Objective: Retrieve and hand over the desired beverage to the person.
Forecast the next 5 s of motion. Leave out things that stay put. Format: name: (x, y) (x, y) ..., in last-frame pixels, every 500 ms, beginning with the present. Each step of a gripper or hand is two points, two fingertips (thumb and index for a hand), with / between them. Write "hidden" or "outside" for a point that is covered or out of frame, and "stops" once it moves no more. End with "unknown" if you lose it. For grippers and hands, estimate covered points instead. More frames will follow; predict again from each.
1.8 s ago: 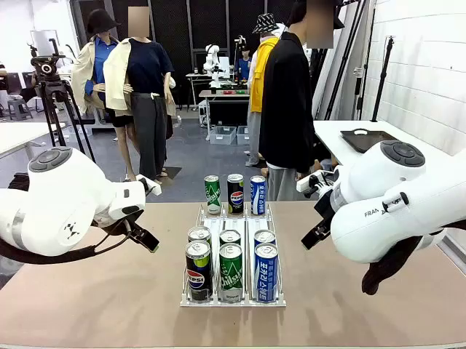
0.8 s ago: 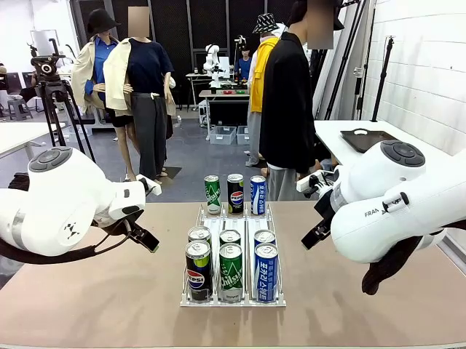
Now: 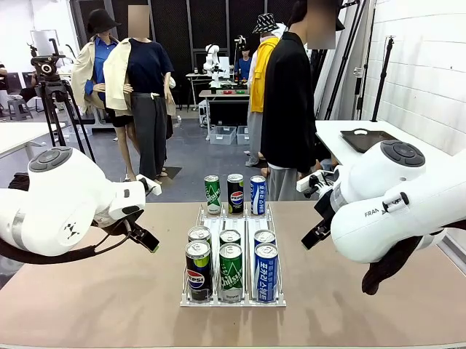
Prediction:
black serving tray: (374, 142) (374, 142) (374, 142) (374, 142) (375, 142) (364, 133) (332, 129) (290, 133) (254, 140) (245, 157) (238, 166)
hand on the left: (308, 179)/(304, 184) (309, 179)/(305, 184) (311, 178)/(307, 184) (337, 158)/(333, 164) (373, 145)/(371, 153) (365, 132)/(364, 143) (319, 125)/(316, 137) (265, 128)/(258, 139) (219, 134)/(208, 143) (211, 152)/(196, 160) (205, 161)/(191, 169)
hand on the right: outside outside outside (321, 112)/(325, 117) outside (362, 106)/(360, 118) (345, 109)/(346, 122) (317, 114)/(323, 128) (293, 122)/(302, 138) (285, 142)/(293, 156) (278, 152)/(287, 165)
robot's left gripper: (154, 248)/(131, 234) (150, 233)/(127, 221) (141, 202)/(122, 198) (117, 167)/(102, 180) (69, 151)/(64, 173) (49, 147)/(48, 171) stops
robot's right gripper: (329, 229)/(306, 245) (325, 214)/(303, 229) (342, 186)/(321, 190) (360, 171)/(345, 160) (412, 166)/(414, 145) (445, 183)/(456, 161) (441, 182)/(452, 160) stops

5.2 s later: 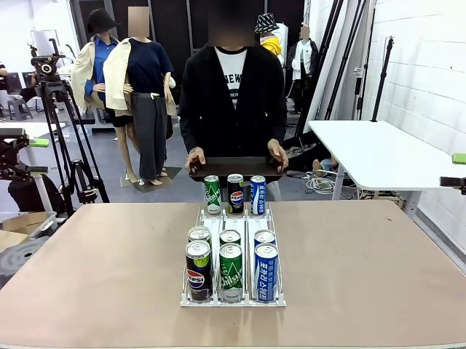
blue Pocari Sweat can: (258, 196) (258, 196) (258, 196) (258, 196) (258, 196) (258, 189) (260, 157) (258, 135) (259, 132) (260, 134) (260, 138)
hand on the left: (203, 163)/(189, 171) (201, 162)/(186, 170) (196, 166)/(189, 172) (191, 171)/(189, 177) stops
hand on the right: (277, 153)/(285, 167) (277, 153)/(285, 166) (280, 154)/(289, 169) (273, 160)/(286, 175) (250, 182)/(269, 196) (252, 181)/(269, 191) (251, 156)/(269, 156) (248, 136)/(267, 128) (249, 134)/(268, 126) (249, 135)/(269, 127) (249, 140)/(269, 132)

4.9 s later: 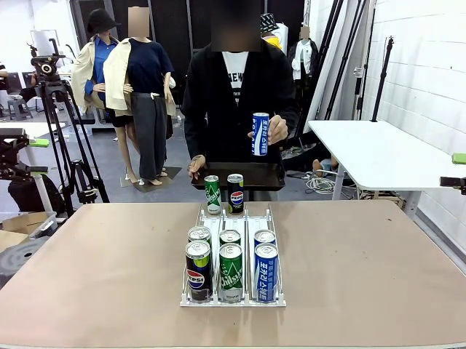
blue Pocari Sweat can: (260, 134) (261, 156) (259, 182) (257, 193) stops
hand on the right: (249, 135)/(269, 127) (250, 157)/(269, 152) (250, 181)/(268, 183) (249, 188)/(265, 193) (251, 184)/(270, 195) (260, 178)/(275, 189) (269, 172)/(279, 182) (279, 166)/(283, 174) (283, 163)/(285, 172) (285, 161)/(287, 170) (286, 160)/(288, 169)
robot's right gripper: (440, 181)/(452, 159) (440, 181)/(452, 159) (440, 181)/(452, 159) (440, 181)/(452, 159) (440, 181)/(452, 159) (440, 181)/(452, 159) (440, 181)/(452, 159) (439, 181)/(451, 159) (424, 173)/(433, 150) (401, 167)/(401, 144) (374, 170)/(365, 151)

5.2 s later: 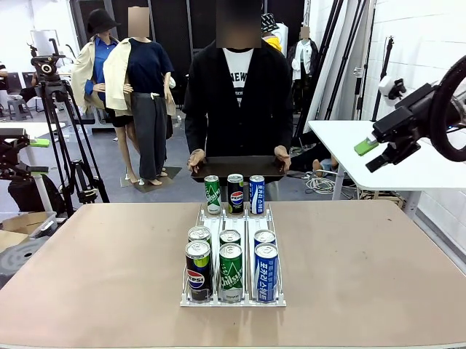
blue Pocari Sweat can: (266, 273) (266, 273) (266, 273) (266, 273) (266, 273) (266, 273) (266, 273) (266, 273) (267, 273) (267, 273) (269, 263)
robot's right gripper: (369, 170)/(357, 153) (349, 172)/(332, 162) (330, 182)/(309, 182) (312, 195)/(289, 203) (297, 210)/(272, 224) (289, 226)/(262, 243) (283, 234)/(253, 249) (280, 248)/(250, 263) (281, 254)/(251, 269) (276, 259)/(258, 269) (275, 259)/(257, 268)

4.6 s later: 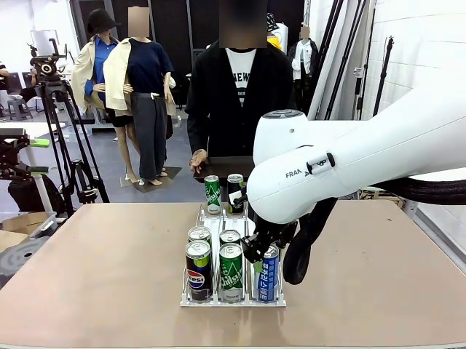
black serving tray: (240, 169) (240, 169) (240, 169) (240, 169) (240, 169) (240, 168) (240, 167) (240, 167) (240, 165) (239, 156) (237, 147)
blue Pocari Sweat can: (267, 273) (270, 261) (273, 248) (275, 235) (277, 208) (327, 186) (383, 172) (407, 181) stops
hand on the left: (194, 166)/(192, 172) (194, 166)/(192, 172) (194, 166)/(192, 172) (194, 166)/(191, 172) (194, 166)/(191, 172) (194, 165)/(192, 171) (194, 165)/(192, 171) (194, 164)/(192, 170) (194, 162)/(191, 168) (193, 152)/(187, 159) (191, 141)/(182, 149)
hand on the right: outside outside outside outside outside outside (288, 159)/(290, 168) (288, 159)/(291, 168) (288, 156)/(291, 166) (288, 143)/(294, 156) (288, 131)/(297, 146)
robot's right gripper: (276, 259)/(258, 269) (275, 259)/(258, 268) (276, 258)/(258, 267) (283, 220)/(264, 230) (282, 191)/(262, 202) (327, 161)/(310, 173) (393, 155)/(379, 164) (419, 167)/(405, 175) stops

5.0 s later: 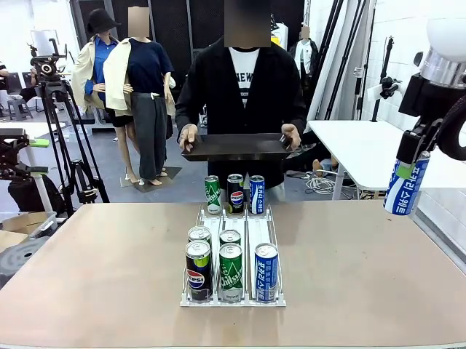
black serving tray: (237, 147) (240, 157) (237, 179) (234, 194) (233, 196) (233, 196) (232, 194) stops
blue Pocari Sweat can: (406, 182) (406, 182) (403, 175) (380, 152) (344, 137) (307, 132) (292, 145) (277, 157) (268, 166) stops
hand on the left: (191, 141)/(182, 149) (186, 148)/(174, 157) (173, 168)/(160, 179) (165, 184)/(151, 194) (161, 186)/(151, 196) (156, 185)/(151, 194) stops
hand on the right: (288, 131)/(297, 146) (297, 140)/(310, 158) (300, 160)/(316, 177) (298, 171)/(317, 189) (302, 177)/(317, 191) (309, 185)/(318, 192) (309, 184)/(318, 191) (308, 183)/(318, 190) (308, 183)/(319, 189) stops
robot's right gripper: (417, 167)/(403, 176) (417, 167)/(404, 176) (416, 166)/(403, 175) (390, 135)/(377, 145) (352, 119)/(340, 128) (312, 117)/(303, 126) (284, 132)/(277, 138) (274, 144)/(267, 150) (273, 156)/(267, 161) (273, 155)/(268, 160) (278, 140)/(269, 150)

